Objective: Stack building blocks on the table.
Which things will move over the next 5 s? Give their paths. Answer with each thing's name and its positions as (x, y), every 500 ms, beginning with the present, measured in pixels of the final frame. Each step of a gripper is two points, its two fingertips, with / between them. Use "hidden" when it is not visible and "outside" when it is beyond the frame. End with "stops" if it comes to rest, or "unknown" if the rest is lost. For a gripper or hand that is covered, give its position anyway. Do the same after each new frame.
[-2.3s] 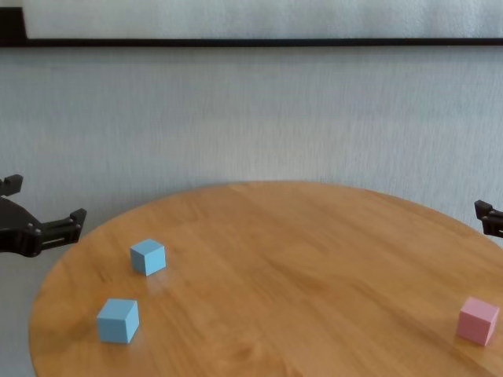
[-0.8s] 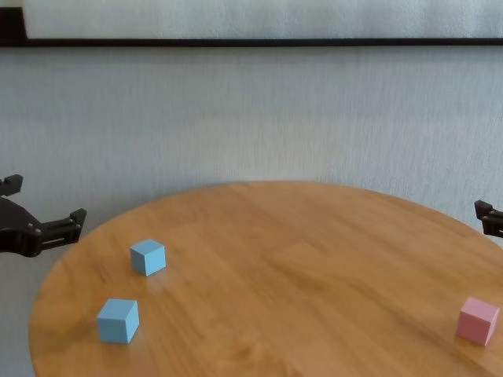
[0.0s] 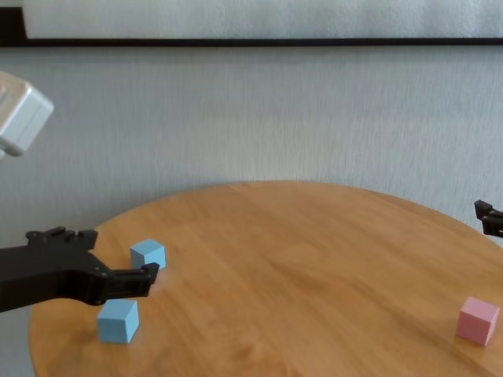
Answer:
robot's left gripper: (83, 226)/(140, 256) (78, 240)/(139, 263) (67, 263)/(131, 275) (72, 280)/(136, 288) (75, 289)/(138, 300) (76, 293)/(138, 305) (76, 299)/(137, 311) (81, 300)/(142, 314) (87, 303)/(146, 318) (89, 305)/(144, 320) (97, 307)/(135, 317)

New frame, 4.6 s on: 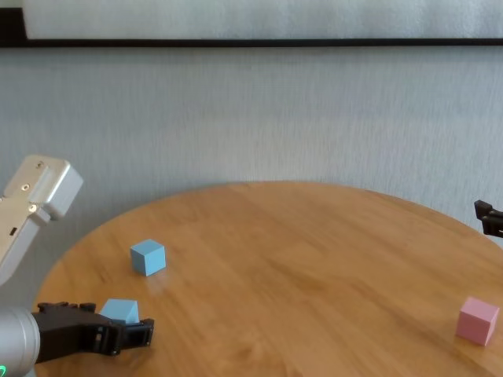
light blue cube: (118, 320) (116, 319) (118, 318) (157, 306) (216, 305) (244, 308) (264, 311) (280, 313) stops
robot's left gripper: (90, 305)/(142, 319) (98, 307)/(133, 316) (107, 306)/(131, 313) (144, 290)/(165, 301) (208, 288)/(226, 304) (244, 285)/(260, 302) (265, 285)/(280, 301) (279, 295)/(294, 311) (281, 298)/(296, 314) stops

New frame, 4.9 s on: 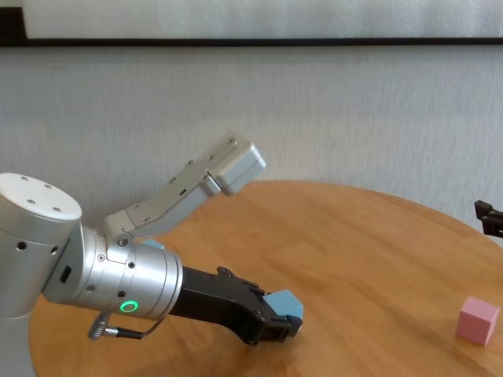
light blue cube: (283, 313) (277, 324) stops
robot's left gripper: (280, 297)/(297, 315) (278, 291)/(304, 319) (279, 260)/(316, 297) (236, 185)/(281, 216) (166, 138)/(216, 166) (153, 133)/(204, 161) (158, 137)/(209, 165) (160, 138)/(211, 166) stops
robot's right gripper: (473, 206)/outside (473, 206)/outside (473, 206)/outside (473, 206)/outside (473, 206)/outside (473, 206)/outside (471, 217)/outside (466, 249)/outside (466, 281)/outside (455, 302)/(492, 265) (449, 319)/(485, 284)

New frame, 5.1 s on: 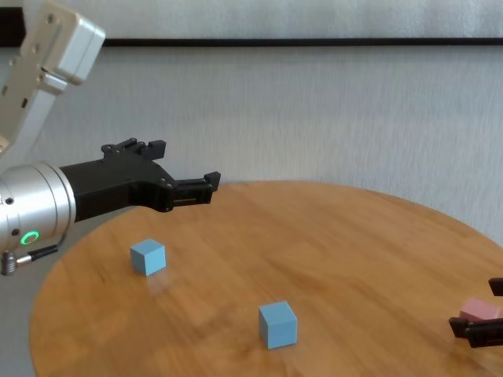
pink cube: (477, 320) (477, 320) (477, 320) (481, 319) (484, 317) (464, 296) (414, 278) (346, 279) (295, 281) (285, 293) (283, 298)
robot's right gripper: (448, 321)/(485, 286) (448, 327)/(485, 294) (449, 329)/(483, 298) (454, 323)/(477, 301) (459, 317)/(474, 304) (444, 302)/(458, 290) (382, 273)/(397, 261) (312, 271)/(329, 259) (271, 280)/(290, 269) (259, 290)/(279, 280) (257, 296)/(277, 286)

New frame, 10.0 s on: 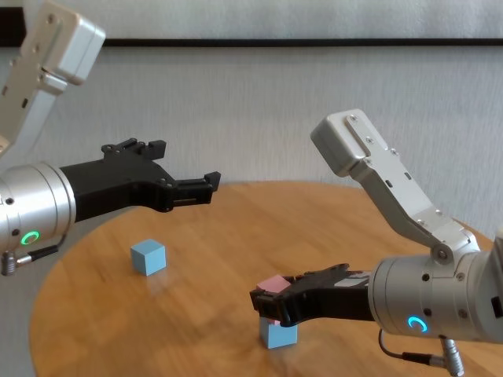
robot's left gripper: (162, 139)/(212, 167) (162, 139)/(212, 167) (162, 139)/(212, 167) (162, 139)/(212, 167) (162, 139)/(212, 167) (162, 139)/(212, 167) (162, 139)/(212, 167) (162, 139)/(212, 167) (154, 145)/(205, 172) (141, 172)/(189, 195) (128, 195)/(172, 215)
robot's right gripper: (251, 298)/(270, 289) (249, 299)/(271, 288) (239, 299)/(278, 280) (238, 272)/(291, 247) (269, 212)/(326, 187) (301, 168)/(361, 143) (311, 159)/(372, 133) stops

